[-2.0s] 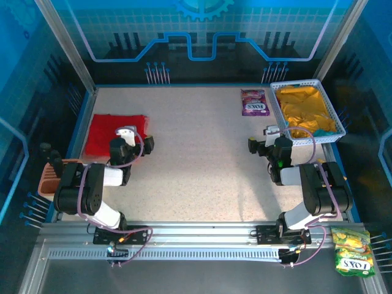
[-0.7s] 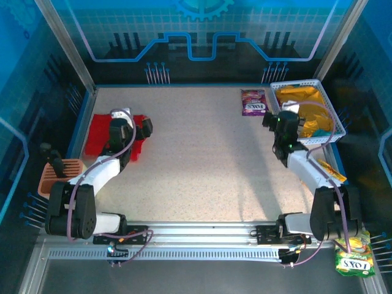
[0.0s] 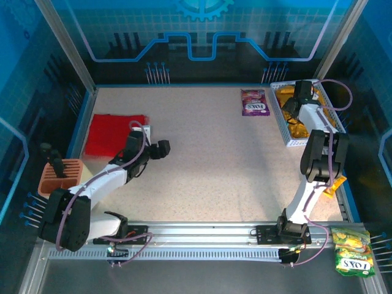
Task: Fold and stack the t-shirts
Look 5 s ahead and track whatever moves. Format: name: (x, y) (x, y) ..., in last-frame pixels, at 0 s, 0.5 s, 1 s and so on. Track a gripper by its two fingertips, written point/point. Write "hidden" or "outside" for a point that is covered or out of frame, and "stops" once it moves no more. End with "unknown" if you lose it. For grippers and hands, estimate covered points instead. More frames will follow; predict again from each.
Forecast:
yellow t-shirt: (304, 110) (305, 110) (306, 109) (307, 109) (270, 133) (233, 156) (203, 175) (203, 175) (203, 175) (203, 175) (200, 170)
robot's left gripper: (150, 145)/(166, 144) (155, 150)/(171, 149) (155, 153)/(170, 152) (153, 153)/(171, 153) (159, 146)/(177, 145) (147, 141)/(164, 136) (147, 146)/(163, 141) (188, 152)/(204, 157) (234, 169)/(246, 180) (237, 174)/(243, 180) (224, 134)/(224, 134)
robot's right gripper: (290, 109)/(303, 117) (289, 113)/(297, 119) (295, 116)/(295, 116) (300, 103)/(300, 103) (288, 85)/(288, 85) (232, 105)/(232, 104) (197, 138)/(220, 130) (250, 146)/(270, 154) (271, 148)/(286, 164) stops

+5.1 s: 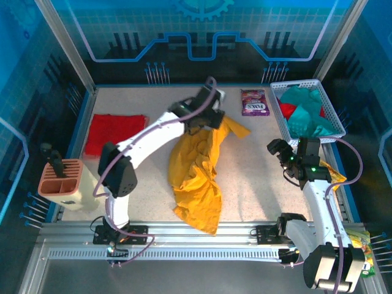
yellow t-shirt: (200, 169) (198, 164) (196, 159) (193, 151) (190, 142) (186, 136) (181, 143) (184, 141) (201, 130) (225, 124) (270, 151)
robot's left gripper: (217, 118)/(217, 118) (156, 92)/(168, 88) (210, 140)/(223, 141) (215, 166)/(227, 168) (218, 164)/(219, 165) (169, 118)/(170, 118) (149, 148)/(149, 148) (146, 146)/(147, 146) (149, 106)/(150, 106) (144, 87)/(145, 87) (127, 78)/(128, 79)
robot's right gripper: (272, 146)/(284, 162) (266, 148)/(279, 162) (257, 150)/(273, 162) (258, 149)/(274, 161) (257, 148)/(272, 159) (228, 154)/(242, 160) (204, 153)/(215, 157) (209, 156)/(209, 156) (252, 119)/(252, 119) (287, 99)/(287, 99) (301, 97)/(301, 97)

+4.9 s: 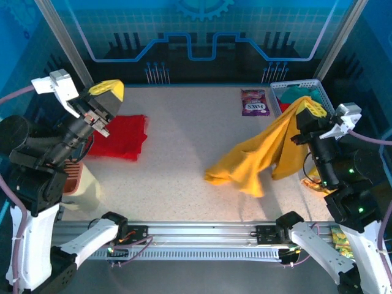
yellow t-shirt: (269, 149) (274, 158) (262, 151) (252, 146) stops
robot's left gripper: (122, 81)/(122, 81) (164, 126)/(171, 125) (181, 153)/(189, 152) (208, 154)/(217, 154) (232, 149)/(240, 148) (231, 154)/(238, 152) (229, 152)/(237, 151) (231, 146)/(238, 144) (230, 148)/(237, 146) (232, 148)/(237, 147) (232, 148)/(233, 148)
robot's right gripper: (304, 100)/(304, 100) (255, 105)/(255, 105) (233, 88)/(233, 88) (228, 92)/(250, 95) (250, 122)/(272, 127) (255, 133)/(277, 140) (256, 136)/(277, 142) stops

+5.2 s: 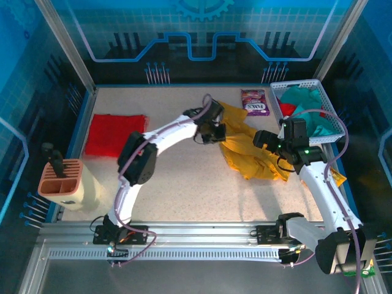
yellow t-shirt: (251, 145) (207, 134) (189, 132) (189, 132) (189, 132) (191, 133) (201, 134) (205, 139) (202, 141) stops
robot's left gripper: (222, 140)/(222, 140) (152, 99)/(154, 98) (169, 129)/(179, 126) (169, 157)/(178, 155) (172, 167)/(183, 164) (174, 164)/(181, 163) (174, 154)/(175, 154) (138, 141)/(138, 141) (134, 111)/(144, 109) (155, 160)/(168, 159) (166, 185)/(177, 183)
robot's right gripper: (258, 138)/(278, 146) (256, 138)/(276, 145) (252, 153)/(267, 159) (230, 163)/(242, 165) (235, 164)/(235, 164) (247, 155)/(247, 155) (258, 148)/(258, 148) (295, 124)/(295, 124) (294, 122)/(297, 126) (264, 126)/(282, 137) (254, 143)/(272, 153)

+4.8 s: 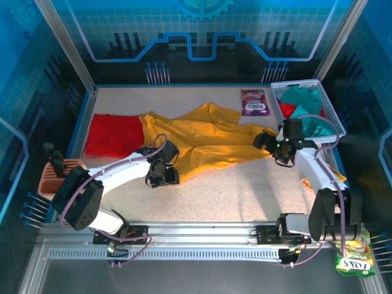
yellow t-shirt: (200, 140) (200, 140) (206, 135) (206, 135) (206, 135) (206, 135) (206, 135) (206, 137) (199, 150) (197, 155) (196, 156)
robot's left gripper: (163, 184)/(175, 183) (176, 177)/(176, 177) (178, 124)/(188, 122) (170, 148)/(179, 146) (190, 157)/(197, 154) (186, 157)/(195, 153) (191, 154)/(191, 154) (184, 149)/(184, 149) (144, 188)/(144, 188) (136, 200)/(137, 199) (139, 197)/(139, 197)
robot's right gripper: (257, 143)/(274, 153) (254, 143)/(272, 152) (255, 143)/(273, 152) (255, 144)/(272, 154) (253, 145)/(270, 154) (253, 145)/(270, 154) (253, 145)/(270, 154) (256, 144)/(273, 154) (273, 149)/(287, 160) (266, 164)/(279, 172) (256, 181)/(273, 189)

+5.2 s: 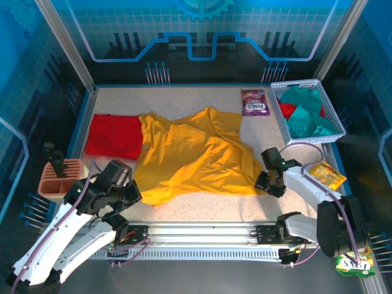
yellow t-shirt: (196, 156) (199, 161) (201, 166) (202, 167) (202, 167) (202, 167) (203, 167) (209, 166) (212, 165) stops
robot's left gripper: (139, 198)/(139, 198) (137, 201)/(138, 201) (132, 211)/(141, 205) (145, 183)/(158, 177) (143, 167)/(155, 161) (136, 174)/(148, 167) (134, 162)/(146, 156) (141, 129)/(151, 124) (151, 128)/(159, 123) (164, 126)/(173, 122) (169, 130)/(170, 130)
robot's right gripper: (260, 187)/(271, 192) (275, 189)/(275, 189) (280, 190)/(288, 197) (254, 161)/(271, 168) (242, 123)/(251, 127) (241, 123)/(248, 125) (245, 122)/(245, 122) (259, 109)/(259, 109) (273, 119)/(273, 119) (270, 121)/(270, 121) (269, 123)/(269, 123)

